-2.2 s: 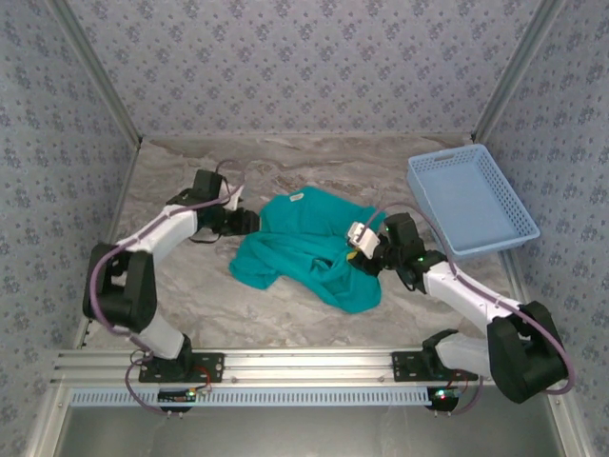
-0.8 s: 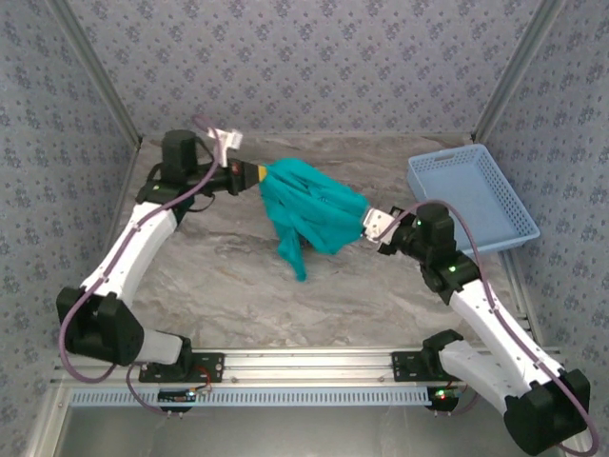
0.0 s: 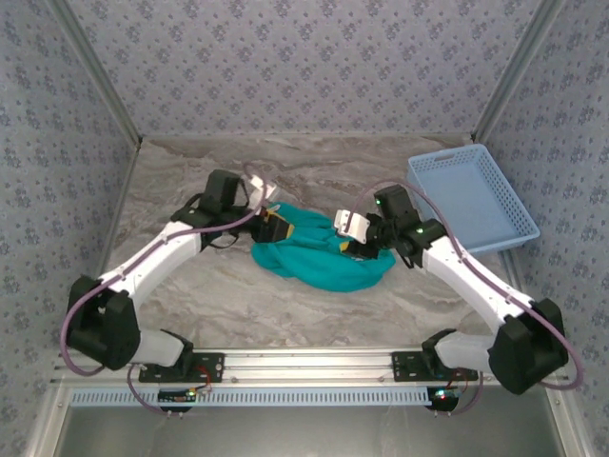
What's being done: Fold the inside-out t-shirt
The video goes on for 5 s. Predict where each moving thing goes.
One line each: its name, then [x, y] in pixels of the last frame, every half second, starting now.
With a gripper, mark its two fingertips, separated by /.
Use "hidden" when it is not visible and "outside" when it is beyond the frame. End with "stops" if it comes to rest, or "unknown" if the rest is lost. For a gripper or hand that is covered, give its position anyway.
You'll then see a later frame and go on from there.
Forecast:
teal t-shirt: [324, 253] [324, 253] [319, 258] [315, 264] [314, 263] [315, 260] [312, 263] [309, 268] [314, 265] [330, 258] [337, 257]
robot's left gripper: [284, 223]/[292, 229] [294, 241]/[298, 245] [274, 209]/[274, 209] [262, 231]/[268, 231] [274, 255]/[282, 258] [268, 241]/[268, 241] [251, 245]/[254, 244] [285, 229]/[294, 235] [286, 248]/[287, 249] [268, 200]/[273, 204] [310, 232]/[318, 238]
robot's right gripper: [341, 246]/[344, 232] [341, 245]/[341, 245] [368, 206]/[368, 206] [352, 232]/[358, 222] [310, 270]/[310, 256] [315, 244]/[315, 244] [348, 242]/[348, 241] [333, 235]/[334, 221] [328, 238]/[328, 238] [354, 209]/[354, 208] [332, 230]/[332, 229]

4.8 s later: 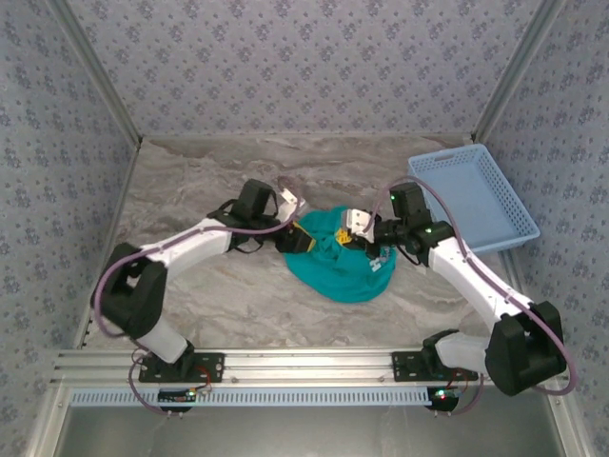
teal t-shirt: [340, 255] [333, 259] [327, 262] [327, 264] [329, 265] [324, 263] stops
robot's left gripper: [307, 236]/[314, 242] [310, 226]/[311, 226] [266, 246]/[272, 246] [299, 252]/[304, 260] [303, 261]/[303, 261] [290, 213]/[291, 214] [275, 258]/[284, 263] [305, 253]/[319, 258] [316, 262]/[316, 262] [311, 264]/[312, 264] [288, 271]/[296, 270]
robot's right gripper: [337, 239]/[337, 238] [338, 218]/[338, 216] [353, 267]/[353, 262] [339, 268]/[341, 251] [335, 265]/[335, 263] [352, 224]/[352, 223] [335, 300]/[332, 285] [348, 248]/[357, 234] [347, 266]/[362, 268] [352, 271]/[353, 271] [375, 286]/[376, 286]

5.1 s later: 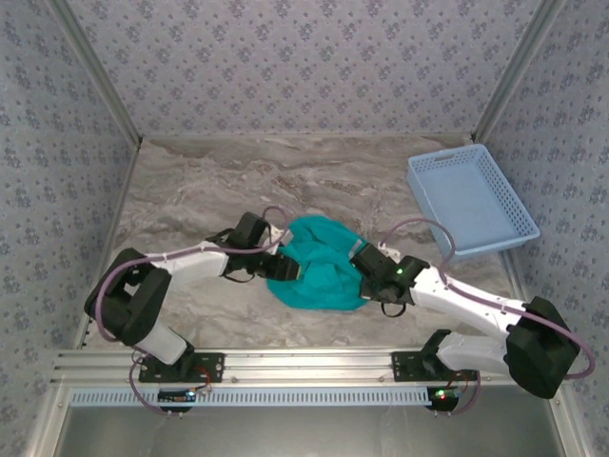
robot's left gripper: [290, 273]/[299, 274] [306, 263]/[315, 271] [315, 264]/[316, 264] [331, 264]/[334, 265] [320, 268]/[322, 269] [310, 269]/[312, 270] [305, 267]/[308, 267] [282, 242]/[295, 246] [302, 280]/[318, 287] [314, 279]/[327, 283] [314, 278]/[314, 278]
robot's right gripper: [375, 289]/[375, 289] [383, 286]/[385, 287] [375, 284]/[378, 285] [380, 273]/[382, 273] [340, 273]/[350, 275] [330, 284]/[341, 285] [324, 282]/[330, 282] [306, 276]/[316, 276] [359, 265]/[376, 268] [367, 281]/[376, 283] [370, 281]/[370, 281]

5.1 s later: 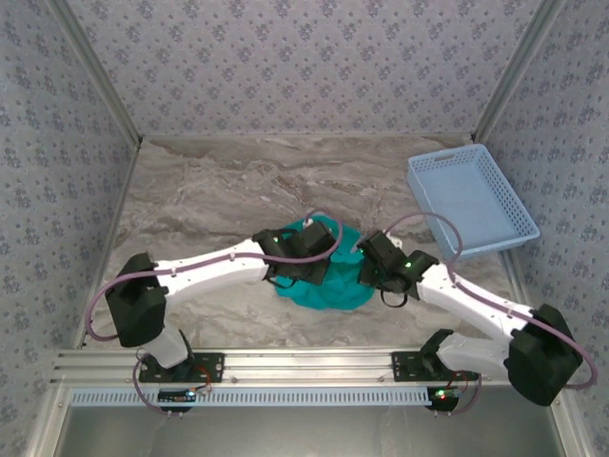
teal t-shirt: [324, 266] [332, 185] [339, 169] [341, 189] [329, 140] [315, 177] [309, 206] [309, 206] [311, 210] [317, 219] [317, 219]
robot's left gripper: [315, 269]/[316, 269] [289, 105]/[290, 106] [305, 123]/[306, 124] [274, 79]/[275, 79] [280, 49]/[281, 49] [271, 171]/[272, 171] [251, 272]/[266, 277] [258, 237]/[276, 237] [268, 262]/[269, 262] [274, 253]/[286, 254] [284, 247]/[292, 248]
robot's right gripper: [370, 275]/[371, 275] [381, 119]/[382, 119] [395, 107]/[395, 107] [391, 88]/[392, 88] [385, 40]/[386, 40] [367, 161]/[368, 161] [361, 278]/[374, 278] [313, 236]/[327, 234] [339, 253]/[339, 253] [318, 239]/[328, 237] [314, 243]/[319, 242]

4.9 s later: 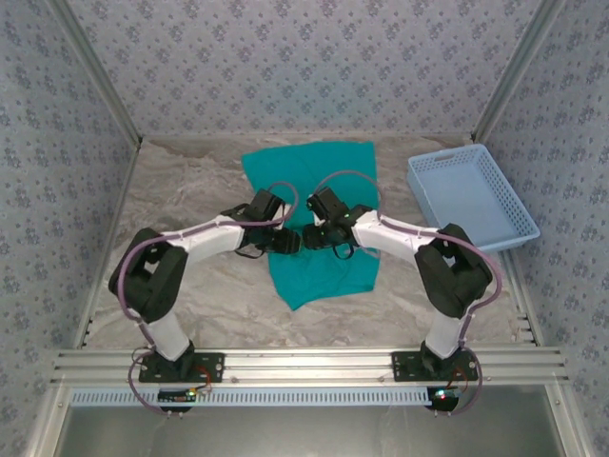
teal t-shirt: [317, 219] [317, 219] [313, 226] [313, 226] [313, 228] stops
robot's left gripper: [284, 245]/[296, 246] [284, 246]/[284, 246] [271, 272]/[281, 271] [285, 251]/[295, 255] [286, 245]/[287, 245] [291, 257]/[291, 257] [294, 257]/[294, 257] [291, 260]/[292, 260] [282, 265]/[285, 265] [272, 251]/[280, 252] [286, 256]/[297, 264]
robot's right gripper: [309, 240]/[318, 238] [331, 252]/[331, 252] [313, 255]/[319, 253] [307, 254]/[312, 253] [312, 253]/[313, 253] [314, 275]/[322, 270] [306, 266]/[319, 263] [304, 272]/[311, 272] [297, 261]/[297, 261] [287, 244]/[291, 243] [313, 236]/[325, 232]

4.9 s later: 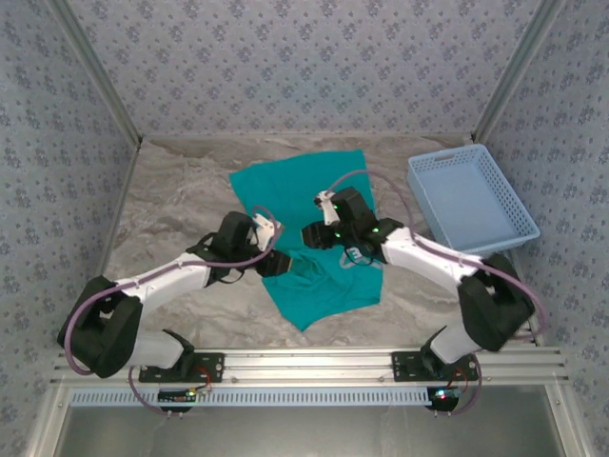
robot's left gripper: [281, 256]/[291, 262] [285, 246]/[296, 255] [292, 238]/[293, 238] [299, 240]/[299, 241] [295, 242]/[295, 242] [294, 252]/[295, 252] [291, 254]/[292, 254] [311, 227]/[311, 227] [310, 241]/[310, 241] [309, 244]/[310, 244] [303, 240]/[303, 240]
robot's right gripper: [304, 235]/[315, 232] [329, 250]/[343, 245] [307, 271]/[316, 258] [303, 250]/[312, 242] [309, 258]/[310, 257] [324, 260]/[324, 260] [329, 255]/[330, 254] [328, 251]/[338, 239] [318, 271]/[324, 254] [312, 255]/[320, 243] [314, 250]/[315, 249]

